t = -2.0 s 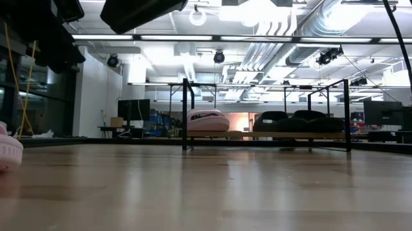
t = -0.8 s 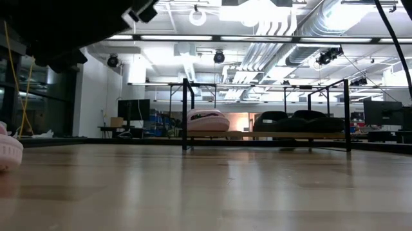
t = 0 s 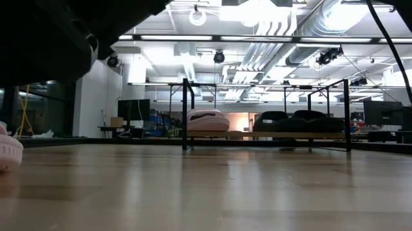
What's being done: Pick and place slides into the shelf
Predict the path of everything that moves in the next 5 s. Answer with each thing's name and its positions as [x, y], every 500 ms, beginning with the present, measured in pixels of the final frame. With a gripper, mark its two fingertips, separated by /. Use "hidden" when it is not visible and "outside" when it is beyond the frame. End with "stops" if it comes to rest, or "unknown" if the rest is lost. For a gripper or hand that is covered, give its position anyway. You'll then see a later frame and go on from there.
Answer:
pink slide sandal: [9, 150] [9, 150] [9, 150] [9, 150] [8, 138] [8, 143] [9, 148] [10, 148] [11, 146] [14, 142] [19, 137]
robot's right gripper: outside outside outside outside outside outside outside outside outside outside [0, 124]/[0, 124]

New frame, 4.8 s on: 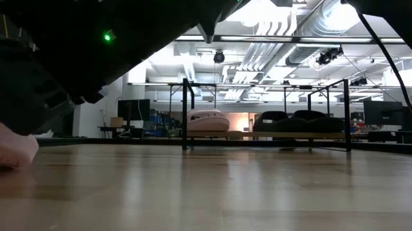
pink slide sandal: [15, 142] [24, 128] [43, 126] [62, 117] [84, 106] [113, 92] [145, 75] [171, 65] [185, 43] [190, 38] [192, 47]
robot's left gripper: [94, 53]/[87, 39] [96, 53]/[89, 40] [96, 53]/[89, 40] [97, 54]/[90, 40] [98, 53]/[92, 40] [99, 54]/[93, 41] stops
robot's right gripper: outside [47, 116]/[47, 116] [72, 114]/[72, 114] [86, 114]/[86, 114] [121, 76]/[121, 76] [160, 77]/[160, 77] [190, 53]/[190, 53] [203, 46]/[203, 46] [213, 20]/[213, 20] [219, 18]/[219, 18] [216, 26]/[216, 26]

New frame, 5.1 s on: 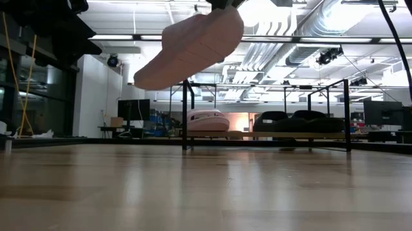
pink slide sandal: [192, 49] [194, 31] [206, 12] [210, 8] [214, 5] [218, 1] [218, 0] [212, 0] [225, 10] [236, 41] [238, 55]
robot's right gripper: [215, 28]/[215, 28] [218, 15]/[218, 15] outside outside outside outside outside outside outside [248, 24]/[248, 24] [252, 40]/[252, 40]

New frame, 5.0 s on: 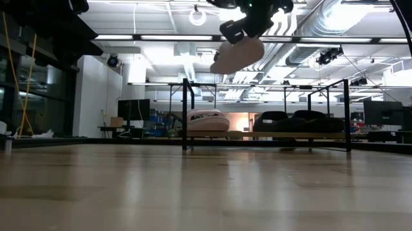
pink slide sandal: [238, 55] [245, 76] [245, 85] [246, 95] [247, 105] [250, 119] [244, 120] [245, 120] stops
robot's right gripper: [252, 40]/[252, 40] [259, 60]/[259, 60] [259, 74]/[259, 74] [252, 80]/[252, 80] [258, 89]/[258, 89] [257, 107]/[257, 107] [254, 111]/[254, 111] [258, 116]/[258, 115] [255, 118]/[261, 113] [256, 118]/[261, 112] [251, 113]/[257, 108]

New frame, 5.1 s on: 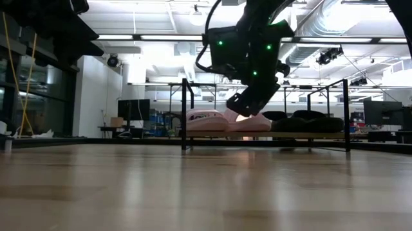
robot's left gripper: [103, 53]/[98, 41] [103, 53]/[98, 41] [103, 53]/[98, 41] [107, 47]/[102, 35] [114, 23]/[107, 8] outside outside outside outside [101, 9]/outside [100, 13]/[94, 4]
robot's right gripper: [253, 114]/[258, 109] [258, 116]/[262, 110] [250, 106]/[253, 102] [227, 87]/[230, 86] [210, 61]/[211, 63] [223, 65]/[223, 63] outside outside outside outside outside

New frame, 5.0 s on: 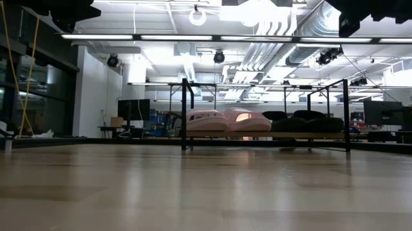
robot's left gripper: [100, 13]/[94, 4] [99, 18]/[94, 9] [88, 16]/[77, 6] [85, 15]/[72, 3] [84, 20]/[69, 8] [84, 23]/[69, 11] [84, 35]/[69, 26] [80, 43]/[63, 35] [72, 46]/[50, 38] stops
robot's right gripper: outside outside outside outside outside [337, 10]/[328, 19] [337, 34]/[328, 42] [348, 61]/[337, 68] [355, 63]/[343, 71] stops

